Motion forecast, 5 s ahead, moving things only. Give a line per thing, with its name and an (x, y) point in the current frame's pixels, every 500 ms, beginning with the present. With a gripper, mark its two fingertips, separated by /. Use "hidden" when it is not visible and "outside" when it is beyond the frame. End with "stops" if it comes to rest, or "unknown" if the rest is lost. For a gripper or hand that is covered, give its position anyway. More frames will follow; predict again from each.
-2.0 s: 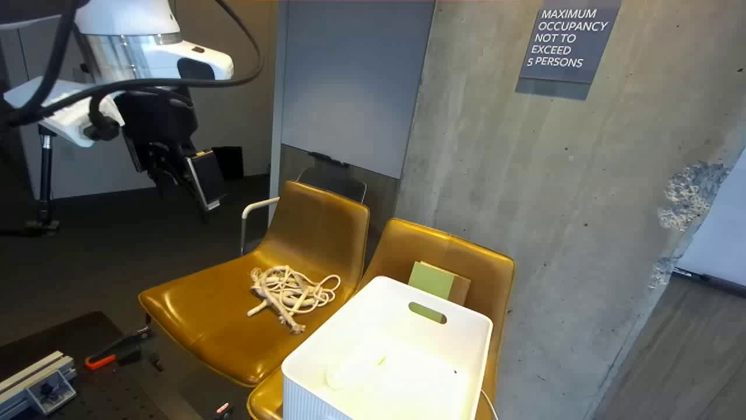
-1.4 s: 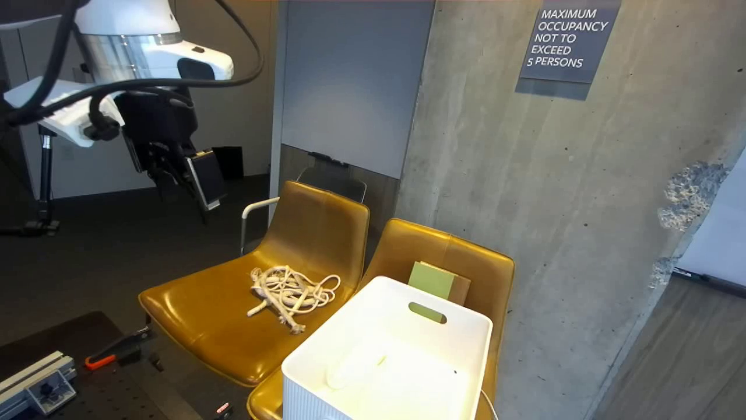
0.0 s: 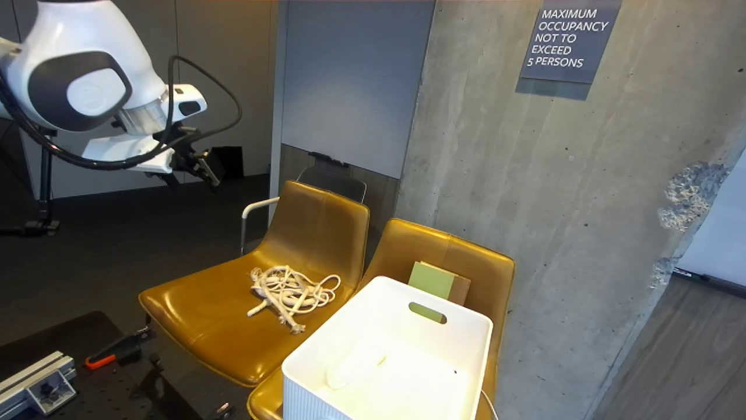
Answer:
gripper: (218, 190)/(180, 187) (250, 226)/(216, 226) (255, 249)/(222, 252) (284, 260)/(253, 269) (278, 286)/(247, 295) (282, 287)/(252, 296) (284, 297)/(253, 306) (275, 310)/(252, 315) (261, 322)/(255, 323) (286, 307)/(286, 307) (327, 264)/(327, 264)

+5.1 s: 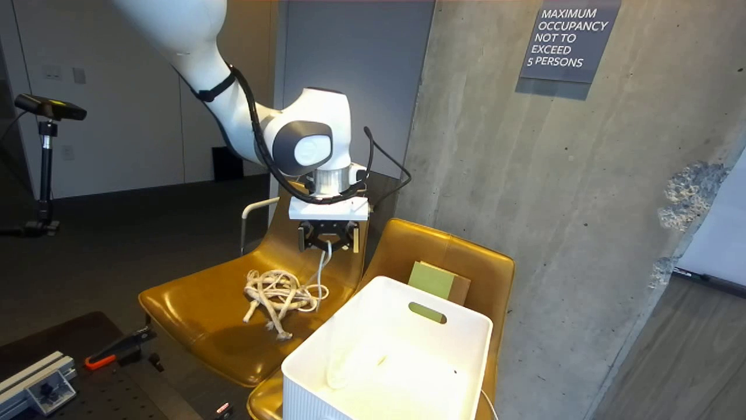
thin white rope: (303, 289) (323, 272) (373, 241) (422, 220) (419, 255) (392, 316) (359, 338) stops
thick rope with taped ends: (273, 293) (278, 294) (281, 295) (296, 302) (303, 304) stops
gripper: (331, 260)/(331, 260) (389, 223)/(389, 223) (490, 152)/(486, 153) (588, 85)/(582, 87) (568, 141)/(562, 142) (509, 233)/(502, 233) (467, 265)/(453, 263) (428, 233)/(391, 233) (349, 198)/(311, 210) (264, 196)/(232, 214) (246, 229)/(219, 252)

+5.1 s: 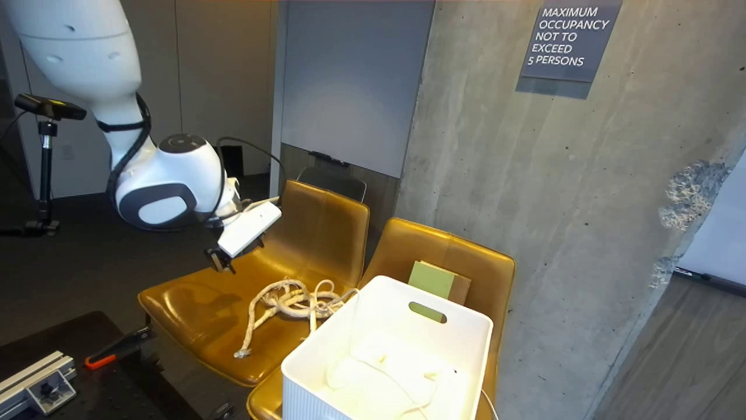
thick rope with taped ends: (303, 304) (303, 304) (303, 304) (301, 306) (299, 308) (296, 308) (296, 308) (296, 310) (302, 306) (331, 271) (386, 236)
gripper: (259, 245)/(234, 269) (299, 281)/(275, 306) (299, 293)/(283, 308) (292, 302)/(290, 304) (295, 306)/(284, 314) (297, 295)/(271, 313) (294, 301)/(266, 319) (288, 320)/(274, 329) (290, 313)/(285, 315) (333, 242)/(329, 244) (396, 170)/(391, 173)

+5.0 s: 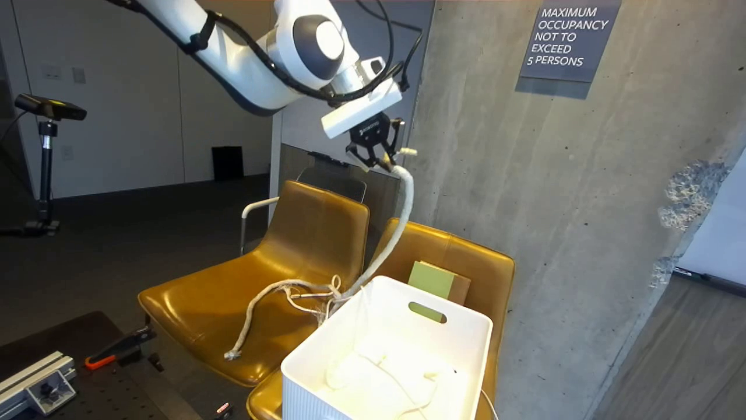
thick rope with taped ends: (386, 236) (473, 196) (478, 221) (467, 281) (440, 345) (420, 379) (409, 398) stops
gripper: (396, 170)/(391, 173) (473, 92)/(467, 96) (496, 101)/(488, 105) (470, 185)/(463, 187) (425, 243)/(417, 244) (443, 223)/(407, 229) (347, 195)/(303, 204) (263, 205)/(222, 213) (241, 248)/(202, 258) (255, 304)/(218, 311) (262, 334)/(233, 338)

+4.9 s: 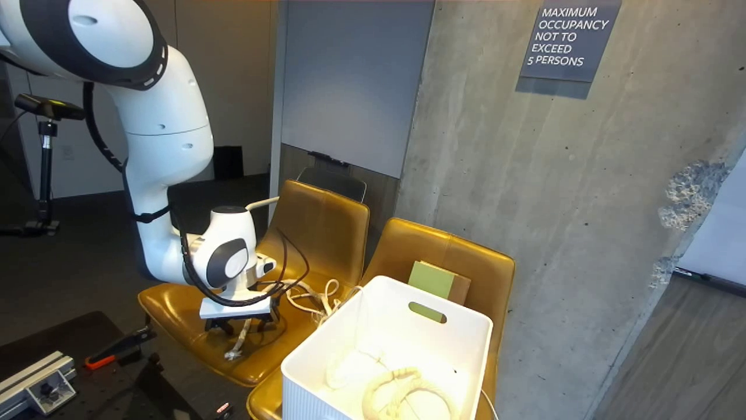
braided rope with frayed ends: (273, 307) (274, 308) (293, 295) (311, 264) (341, 232) (404, 202) (453, 187) (478, 184) (526, 182) (504, 215) (481, 245)
gripper: (262, 333)/(230, 337) (258, 338)/(247, 339) (276, 319)/(276, 319) (320, 249)/(320, 249) (377, 191)/(377, 191) (454, 145)/(454, 145) (523, 128)/(523, 128) (553, 121)/(553, 121) (582, 72)/(582, 72) (545, 107)/(545, 107) (531, 196)/(531, 196)

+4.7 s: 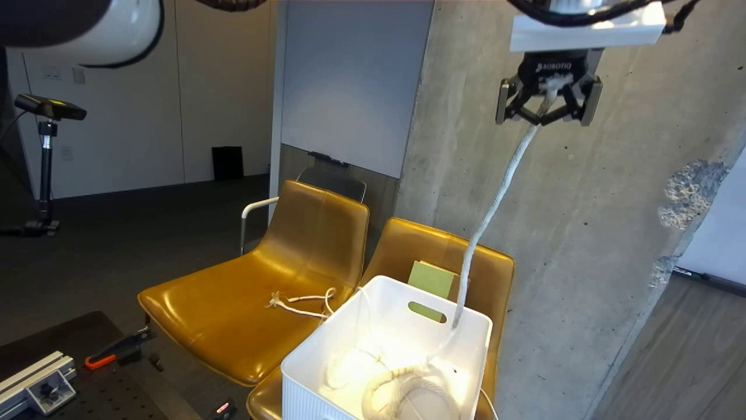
braided rope with frayed ends: (487, 229) (478, 253) (468, 276) (457, 300) (408, 343) (394, 357) stops
gripper: (537, 141)/(537, 141) (527, 210)/(527, 210) (504, 234)/(504, 234) (443, 247)/(443, 247) (369, 267)/(354, 264) (336, 272)/(293, 265) (301, 203)/(256, 205) (285, 178)/(246, 191) (278, 218)/(245, 236) (280, 236)/(258, 260) (318, 241)/(306, 267)

